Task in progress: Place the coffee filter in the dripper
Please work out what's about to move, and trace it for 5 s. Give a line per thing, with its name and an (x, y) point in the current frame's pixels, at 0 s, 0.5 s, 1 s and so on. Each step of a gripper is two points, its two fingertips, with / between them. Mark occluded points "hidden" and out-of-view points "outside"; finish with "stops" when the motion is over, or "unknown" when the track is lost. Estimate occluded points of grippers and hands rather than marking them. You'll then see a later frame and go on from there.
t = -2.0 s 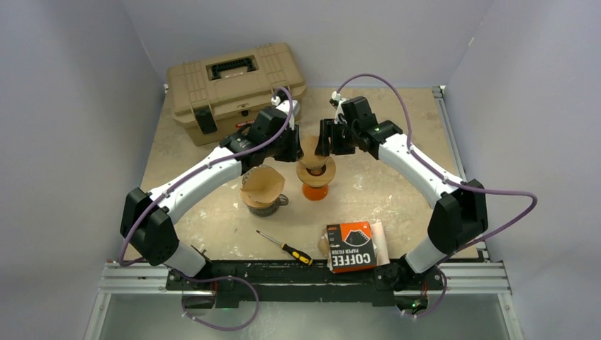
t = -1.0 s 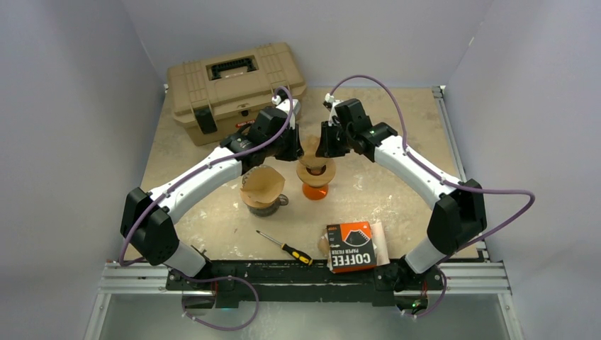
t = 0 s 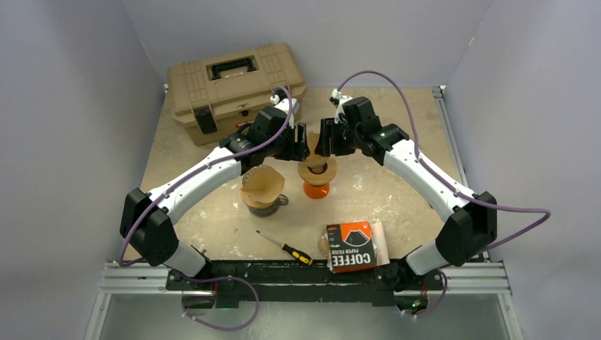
robot's left gripper: (291, 150)/(308, 152) (293, 148)/(303, 149) (292, 147)/(301, 148) (291, 146)/(304, 148) (294, 145)/(304, 147) (297, 148)/(306, 149) (300, 148)/(308, 149) (296, 149)/(309, 151) (294, 146)/(310, 149) (288, 136)/(307, 141) (274, 145)/(289, 153)
robot's right gripper: (317, 150)/(330, 149) (321, 151)/(333, 150) (326, 148)/(338, 148) (326, 146)/(339, 145) (324, 146)/(335, 146) (326, 151)/(333, 151) (326, 152)/(332, 152) (326, 152)/(335, 152) (327, 145)/(337, 145) (330, 141)/(341, 141) (332, 135)/(344, 133)

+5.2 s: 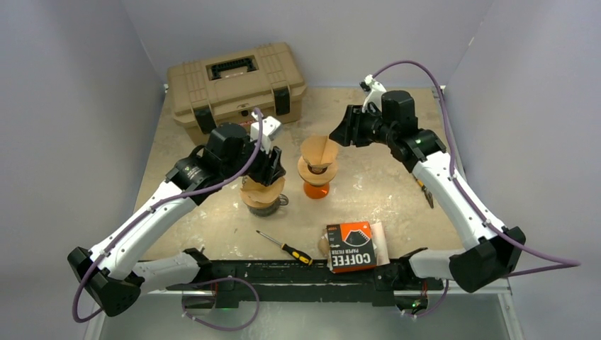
robot's left gripper: (274, 163)/(284, 171) (269, 179)/(274, 183) (255, 172)/(263, 177) (253, 170)/(263, 176) (254, 171)/(263, 177) (252, 171)/(262, 178) (252, 174)/(263, 181) (256, 177)/(266, 183) stops

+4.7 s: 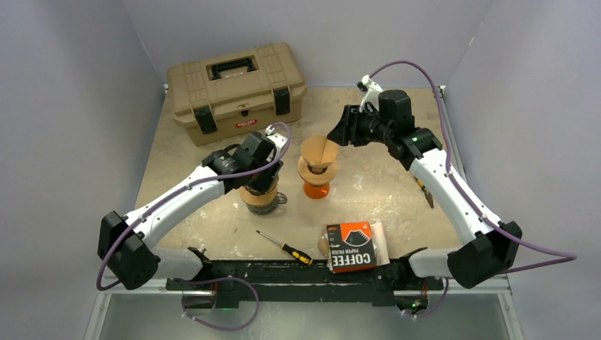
robot's left gripper: (254, 176)/(267, 184) (255, 171)/(267, 178) (250, 168)/(261, 173) (244, 173)/(256, 178) (245, 173)/(259, 179) (248, 163)/(261, 168) (248, 165)/(258, 168) (250, 171)/(259, 174) stops

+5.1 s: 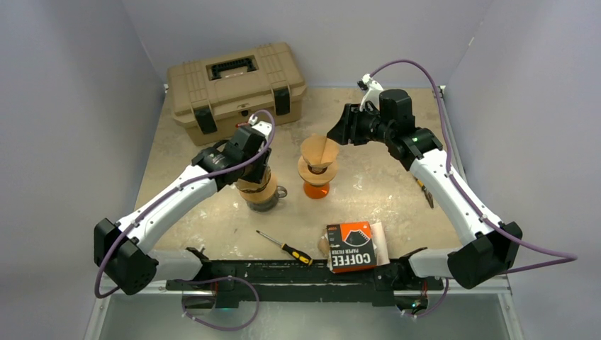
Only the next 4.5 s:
robot's left gripper: (251, 170)/(261, 174) (250, 164)/(259, 167) (244, 155)/(270, 161) (243, 147)/(272, 152) (238, 139)/(266, 141) (200, 140)/(229, 135) (178, 172)/(204, 158) (184, 174)/(211, 166) (192, 160)/(218, 154) (193, 161)/(220, 157)
robot's right gripper: (329, 134)/(340, 132) (329, 133)/(340, 132) (328, 132)/(344, 130) (328, 129)/(351, 127) (334, 127)/(360, 126) (371, 132)/(397, 139) (390, 150)/(415, 160) (393, 150)/(419, 159) (389, 145)/(416, 150) (390, 144)/(416, 149)

